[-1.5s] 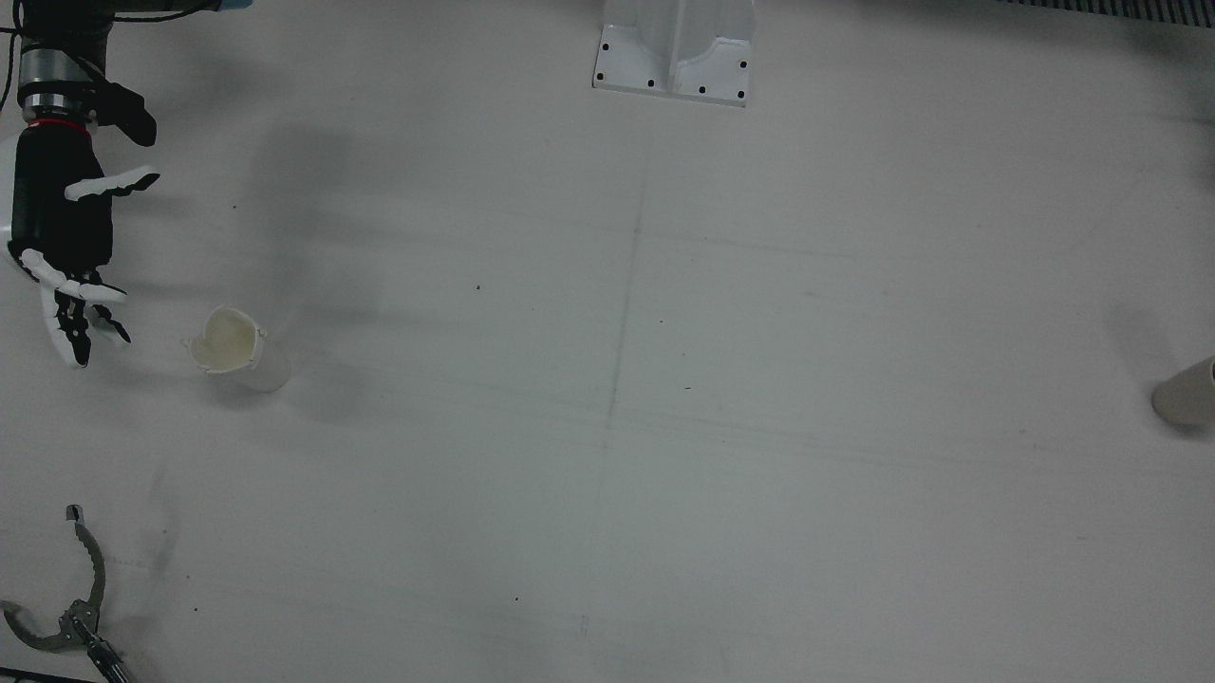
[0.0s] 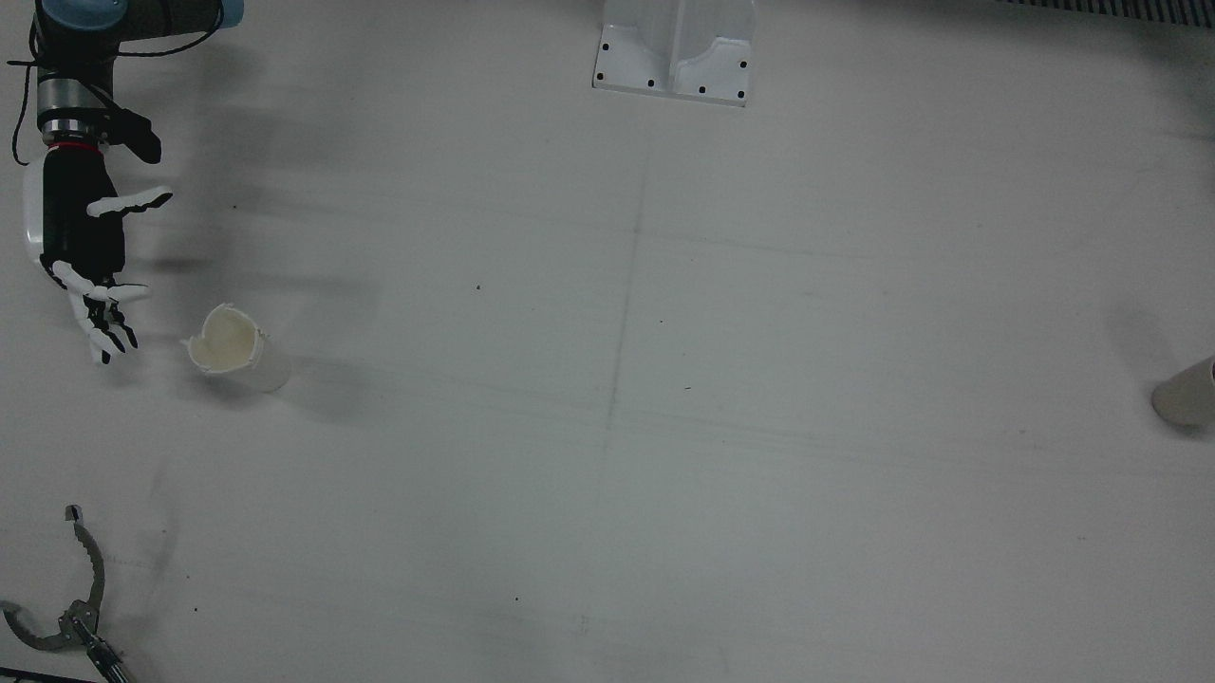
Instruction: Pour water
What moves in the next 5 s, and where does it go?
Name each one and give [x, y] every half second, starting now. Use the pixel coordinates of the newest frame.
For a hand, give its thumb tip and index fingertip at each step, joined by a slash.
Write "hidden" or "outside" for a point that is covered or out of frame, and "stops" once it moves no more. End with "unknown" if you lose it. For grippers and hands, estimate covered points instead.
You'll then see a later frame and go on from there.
left robot hand: [171, 192]/[150, 290] [175, 193]/[154, 294] [180, 195]/[157, 298] [188, 195]/[166, 299] [197, 195]/[175, 299] stops

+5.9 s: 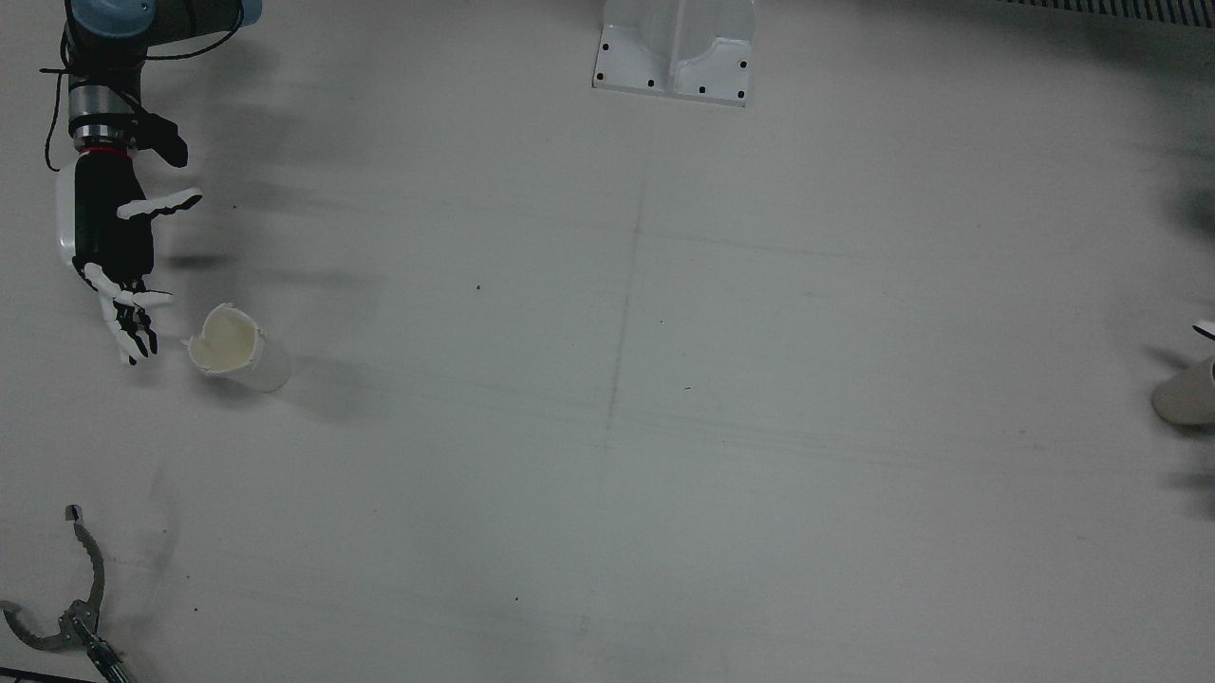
crumpled white paper cup: [239, 351] [239, 351] [239, 351] [239, 351] [239, 351] [240, 351] [250, 349] [259, 347] [265, 337] [238, 258] [211, 179]
beige cup: [1194, 391] [1195, 395] [1196, 400] [1199, 403] [1203, 405] [1206, 408] [1208, 406] [1211, 404] [1192, 398] [985, 357] [778, 316]
left robot hand: [201, 193]/[173, 298] [197, 193]/[168, 298] [192, 192]/[164, 298] [187, 210]/[144, 317] [183, 231]/[123, 338] [183, 252]/[112, 358] [223, 277]/[173, 365] [262, 302]/[234, 373] [299, 320]/[287, 372] [305, 278]/[271, 297] [312, 235]/[254, 221]
right robot hand: [1194, 326]/[1213, 433] [1188, 337]/[1208, 427] [1181, 348]/[1202, 422] [1185, 356]/[1205, 426] [1189, 363]/[1209, 432] [1193, 370]/[1213, 436] [1198, 366]/[1213, 436] [1203, 362]/[1213, 435] [1187, 354]/[1190, 429] [984, 313]/[964, 377] [781, 271]/[739, 325]

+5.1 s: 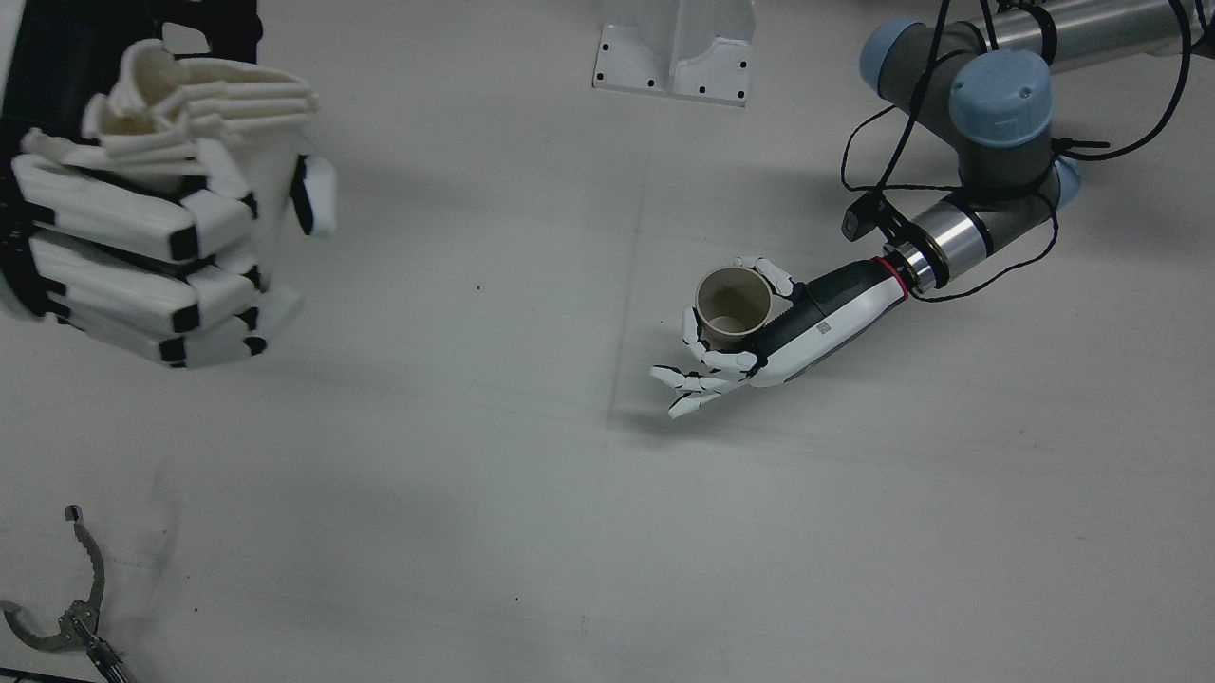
crumpled white paper cup: [205, 161] [385, 205] [565, 248] [423, 287] [259, 318] [139, 347] [50, 376] [89, 408] [116, 429] stops
beige cup: [733, 307] [758, 330] [784, 353] [905, 378] [1020, 388] [1118, 392] [1192, 397] [1173, 408] [1157, 415] [1147, 415] [1108, 432]
left robot hand: [313, 226]/[251, 205] [464, 237]/[435, 246] [614, 249]/[620, 287] [470, 301]/[450, 316] [304, 334]/[273, 344] [176, 354]/[151, 373] [73, 363]/[50, 407] [65, 330]/[32, 460] [62, 305]/[21, 496] [65, 298]/[21, 497] [57, 280]/[14, 460]
right robot hand: [737, 262]/[689, 313] [756, 283]/[714, 338] [776, 304]/[738, 364] [876, 340]/[865, 388] [984, 356]/[990, 399] [1081, 363]/[1098, 404] [1155, 370]/[1179, 410] [1132, 381]/[1149, 421] [1115, 388]/[1124, 441] [1112, 386]/[1109, 477] outside

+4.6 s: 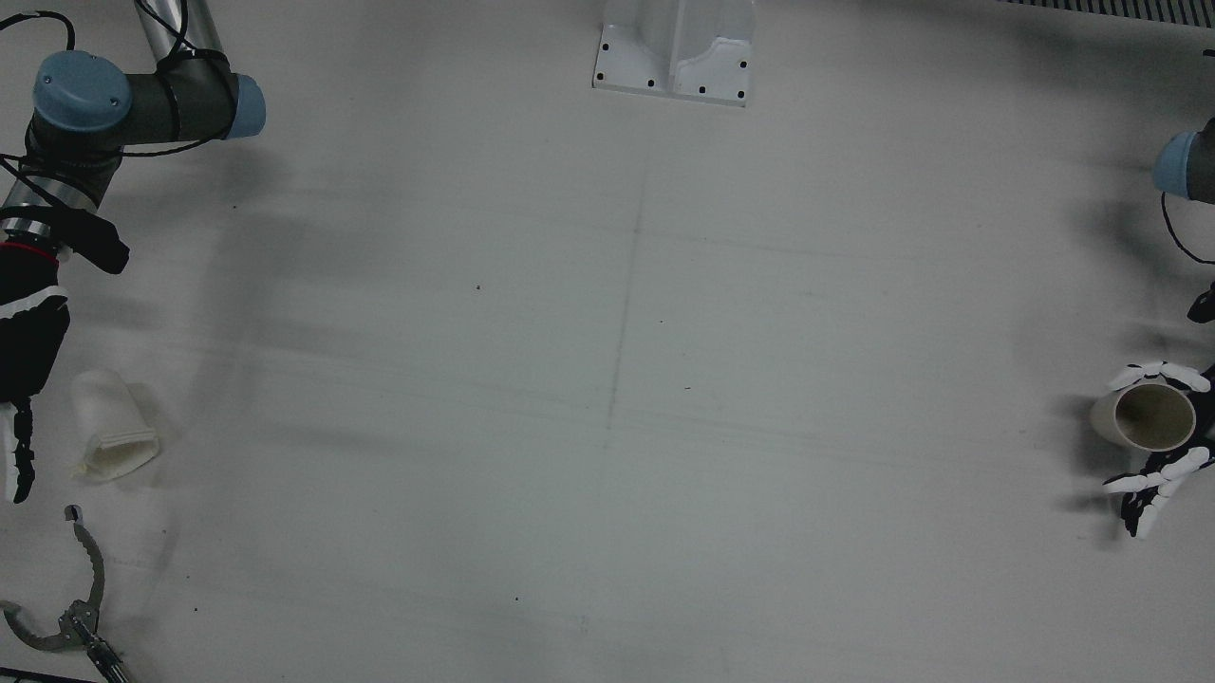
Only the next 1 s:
beige cup: [1145, 415] [1093, 439] [1041, 463]
left robot hand: [66, 296]/[21, 497] [53, 273]/[11, 445] [39, 251]/[1, 394]

